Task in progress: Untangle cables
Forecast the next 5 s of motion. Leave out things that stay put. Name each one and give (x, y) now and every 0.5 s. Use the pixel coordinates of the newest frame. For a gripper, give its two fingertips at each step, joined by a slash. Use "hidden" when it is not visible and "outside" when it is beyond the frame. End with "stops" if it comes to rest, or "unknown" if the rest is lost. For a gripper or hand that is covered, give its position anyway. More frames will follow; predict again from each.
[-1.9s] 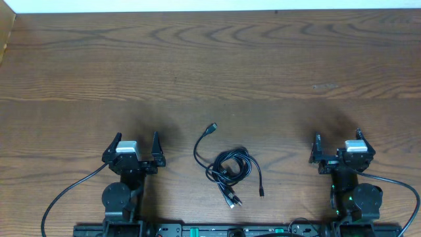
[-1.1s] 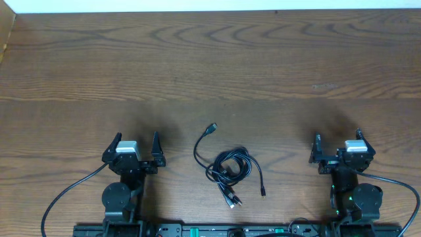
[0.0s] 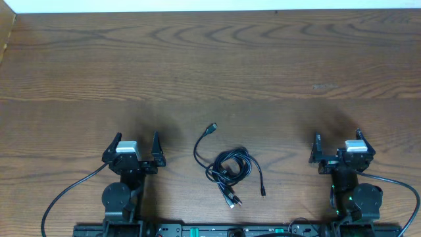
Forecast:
robot's left gripper: (121, 133)/(155, 132) (121, 133)/(155, 132) (121, 133)/(155, 132) (121, 133)/(155, 132) (122, 141)/(156, 139) (124, 138)/(159, 139) (132, 137)/(166, 138) (144, 138)/(180, 145) (170, 145)/(205, 153) (185, 141)/(219, 146) (191, 164)/(224, 163)

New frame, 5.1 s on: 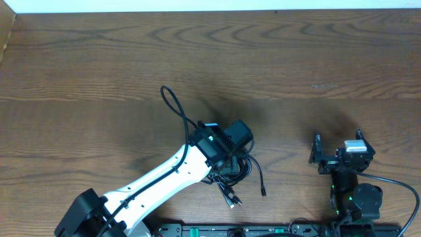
tangled black cable bundle: (230, 167) (230, 167) (230, 167) (230, 167) (233, 167) (241, 165) (248, 165) (254, 165) (271, 168) (274, 167) (271, 161)
robot's left gripper: (192, 166)/(224, 163) (192, 172)/(223, 161) (198, 177)/(227, 164) (203, 181)/(232, 169) (217, 177)/(224, 174) (225, 168)/(227, 168) (223, 147)/(225, 147) (231, 151)/(234, 152) (257, 152)/(259, 154) (260, 149)/(263, 151) (254, 147)/(256, 149)
robot's right gripper: (316, 133)/(354, 131) (316, 133)/(354, 131) (316, 133)/(354, 131) (316, 133)/(354, 131) (316, 133)/(354, 131) (316, 133)/(354, 131) (316, 133)/(354, 131) (316, 133)/(354, 131) (310, 135)/(347, 130) (310, 150)/(349, 141) (299, 166)/(331, 152)

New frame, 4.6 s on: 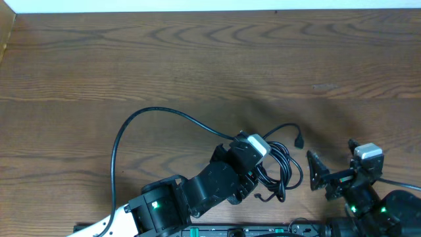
tangled black cable bundle: (275, 167) (270, 160) (269, 156) (275, 163) (277, 171) (277, 170) (286, 170) (294, 169) (303, 160) (307, 143) (301, 136)
robot's left gripper: (262, 147)/(265, 150) (250, 145)/(253, 147) (254, 143)/(257, 144) (261, 151)/(263, 152) (264, 161)/(266, 163) (262, 150)/(264, 153) (274, 151)/(277, 154) (289, 153)/(291, 157) (277, 139)/(296, 163) (241, 140)/(269, 157) (263, 149)/(289, 167)
robot's right gripper: (308, 153)/(345, 142) (298, 170)/(329, 154) (297, 173)/(328, 155) (296, 176)/(327, 157) (296, 176)/(327, 157) (292, 177)/(320, 159) (291, 177)/(316, 162) (290, 182)/(301, 168) (304, 166)/(304, 165) (313, 142)/(313, 141) (306, 143)/(307, 142)

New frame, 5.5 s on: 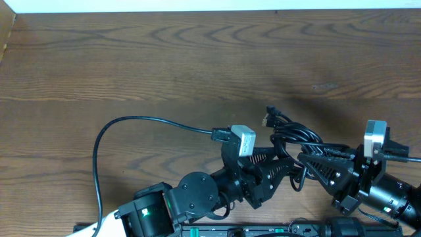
tangled black cable bundle: (294, 143) (294, 144) (295, 146) (278, 145) (272, 144) (277, 150) (292, 167) (285, 169) (283, 157) (280, 149) (277, 153)
robot's left gripper: (280, 152)/(293, 161) (282, 150)/(296, 160) (288, 151)/(290, 152) (258, 144)/(260, 145) (251, 142)/(252, 143) (259, 149)/(260, 150) (281, 168)/(282, 169) (270, 161)/(271, 162) (254, 146)/(261, 152) (250, 144)/(268, 163) (251, 142)/(271, 163)
robot's right gripper: (301, 153)/(301, 152) (300, 156)/(300, 155) (298, 160)/(299, 159) (300, 160)/(306, 153) (301, 160)/(309, 154) (298, 161)/(305, 153) (299, 161)/(306, 154) (299, 167)/(299, 166) (296, 166)/(296, 165) (299, 156)/(299, 155) (297, 158)/(298, 158)

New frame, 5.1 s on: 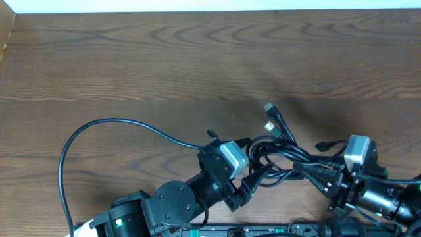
tangled black cable bundle: (277, 153) (274, 163) (269, 154) (260, 139) (257, 138) (254, 152) (256, 186) (265, 203) (274, 201) (279, 199) (268, 197)
robot's left gripper: (252, 142)/(271, 164) (271, 157)/(273, 160) (266, 148)/(269, 151) (243, 131)/(246, 133) (245, 134)/(248, 136) (241, 141)/(243, 143) (252, 178)/(253, 182) (261, 188)/(262, 192) (289, 181)/(290, 185) (283, 181)/(284, 185) (276, 185)/(277, 190)
robot's right gripper: (296, 161)/(296, 161) (293, 171)/(293, 170) (290, 179)/(299, 157) (293, 170)/(311, 150) (290, 177)/(302, 156) (294, 169)/(310, 148) (287, 190)/(298, 156) (288, 216)/(290, 174) (287, 212)/(291, 174) (291, 186)/(308, 160) (305, 172)/(330, 155)

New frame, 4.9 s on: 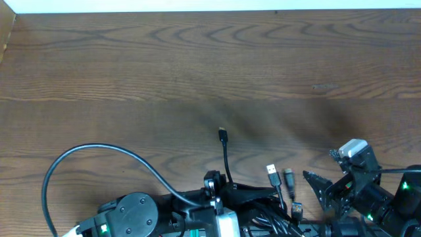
tangled black cable bundle: (271, 209) (255, 149) (253, 138) (259, 140) (273, 153) (279, 159) (281, 163) (282, 156) (285, 140) (289, 125) (289, 122)
robot's left gripper: (277, 195)/(278, 199) (241, 133)/(244, 136) (238, 124)/(241, 125) (242, 125)/(245, 127) (258, 140)/(261, 142) (273, 148)/(276, 150) (271, 147)/(274, 149) (256, 134)/(284, 153) (226, 128)/(263, 148) (229, 132)/(266, 154) (232, 134)/(269, 155)
robot's right gripper: (305, 172)/(329, 155) (293, 186)/(312, 163) (288, 193)/(297, 168) (289, 186)/(301, 152) (293, 172)/(306, 147) (302, 155)/(302, 155) (297, 169)/(297, 168) (299, 166)/(300, 165) (308, 149)/(308, 149) (312, 138)/(312, 137) (312, 137)/(312, 136)

